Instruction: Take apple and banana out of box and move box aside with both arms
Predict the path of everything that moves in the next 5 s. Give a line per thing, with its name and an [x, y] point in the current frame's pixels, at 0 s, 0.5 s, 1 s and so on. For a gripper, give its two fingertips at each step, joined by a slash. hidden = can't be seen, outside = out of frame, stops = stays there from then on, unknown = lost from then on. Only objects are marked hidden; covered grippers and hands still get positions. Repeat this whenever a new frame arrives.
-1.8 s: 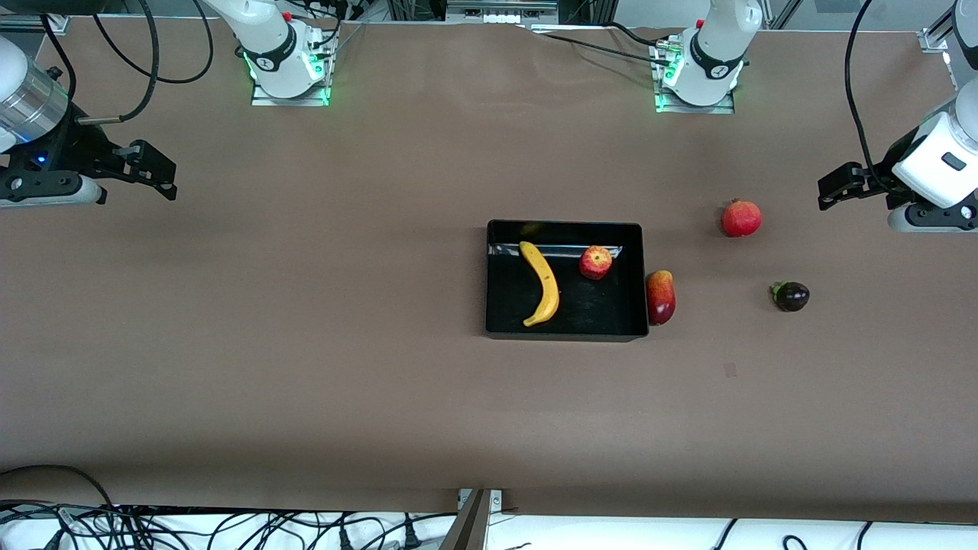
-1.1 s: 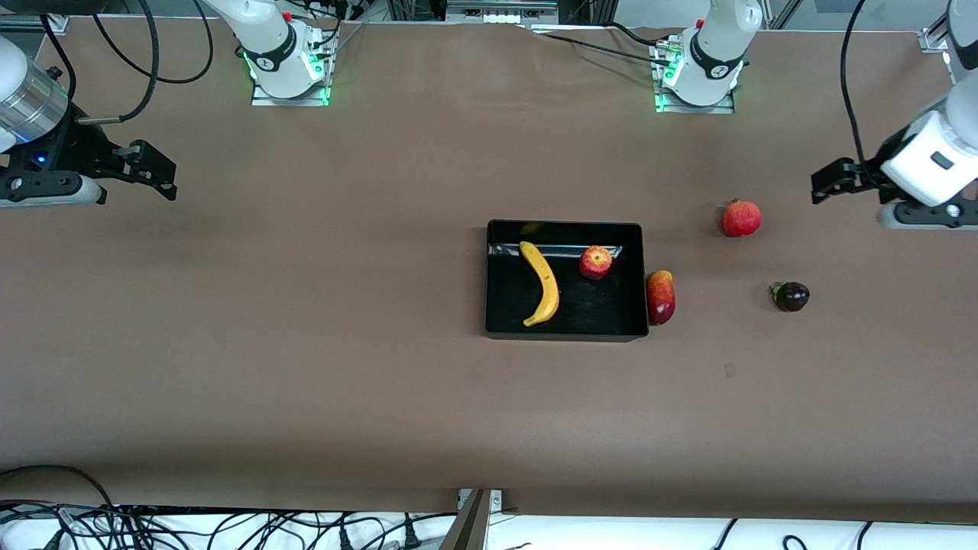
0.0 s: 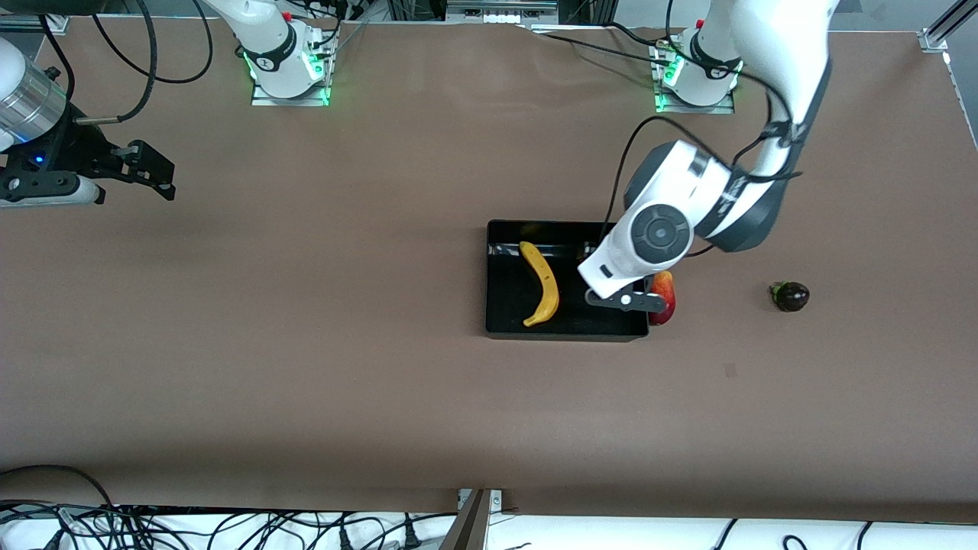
robot's left gripper: [591, 257]/[637, 261] [578, 261]/[619, 266] [579, 257]/[613, 262] [591, 258]/[622, 261] [666, 239]/[700, 242] [680, 243]/[711, 249] [672, 237]/[702, 244] [677, 243]/[722, 253] [585, 260]/[630, 270] [532, 275]/[572, 279] [528, 277]/[561, 281]

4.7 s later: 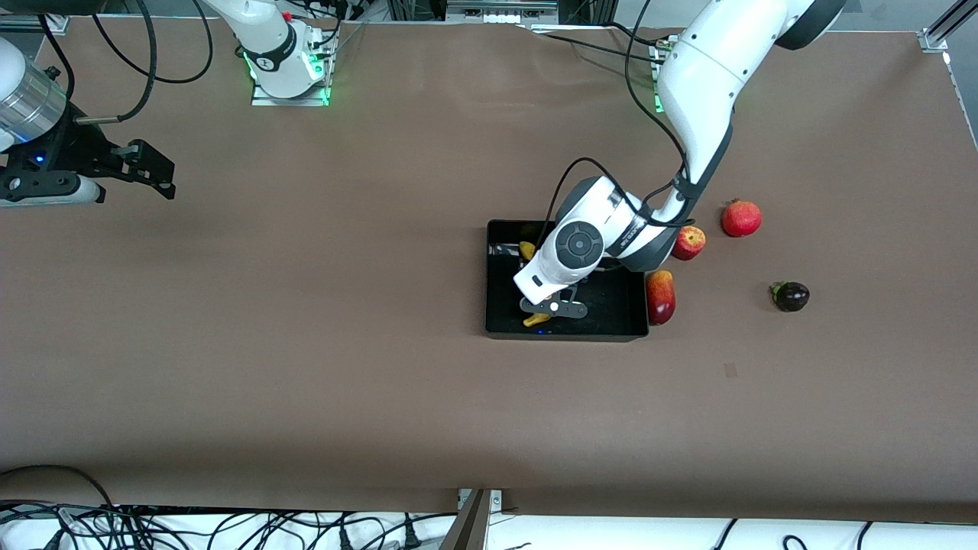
yellow banana: [542, 284] [572, 277] [602, 271] [636, 266] [737, 295] [731, 304] stops
robot's left gripper: [525, 274]/[564, 278] [534, 280]/[556, 282] [554, 281]/[569, 282] [636, 269]/[654, 268] [742, 304]/[758, 306] [725, 310]/[742, 314] [721, 303]/[765, 313] [764, 247]/[822, 259] [818, 198]/[882, 199] [802, 178]/[865, 178] [804, 177]/[868, 177]
robot's right gripper: [106, 198]/[170, 194] [106, 198]/[170, 194] [105, 198]/[169, 194] [105, 197]/[169, 194] [107, 197]/[170, 194] [107, 197]/[170, 194] [107, 197]/[170, 194] [125, 201]/[188, 196] [249, 214]/[304, 199] [406, 225]/[451, 225] [463, 238]/[505, 241]

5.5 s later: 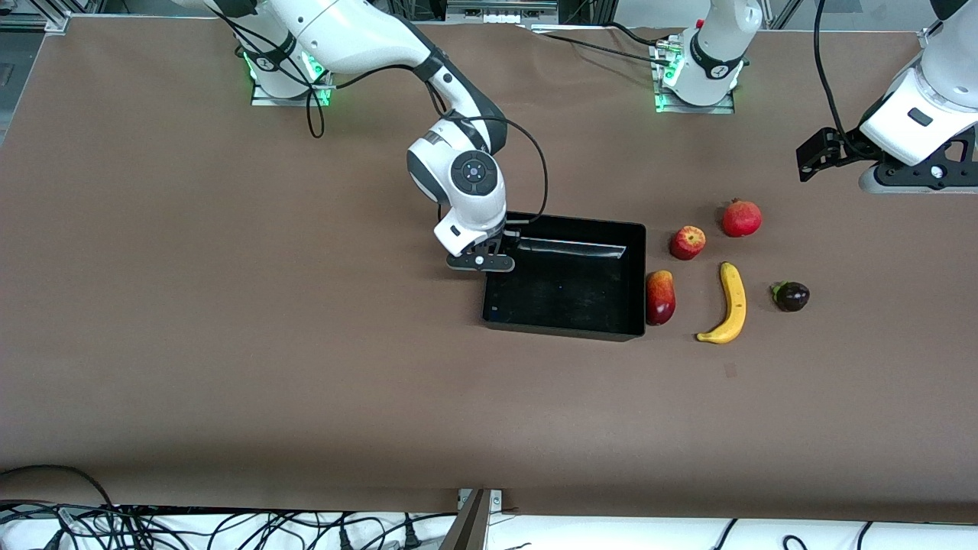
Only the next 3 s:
black rectangular box: [565, 275] [549, 285] [485, 302] [361, 317] [296, 285] [283, 278] [283, 278]
robot's right gripper: [473, 247]/[501, 249] [479, 260]/[481, 260] [410, 279]/[412, 279] [280, 295]/[282, 295] [226, 269]/[227, 269] [218, 266]/[219, 266] [199, 275]/[220, 274]

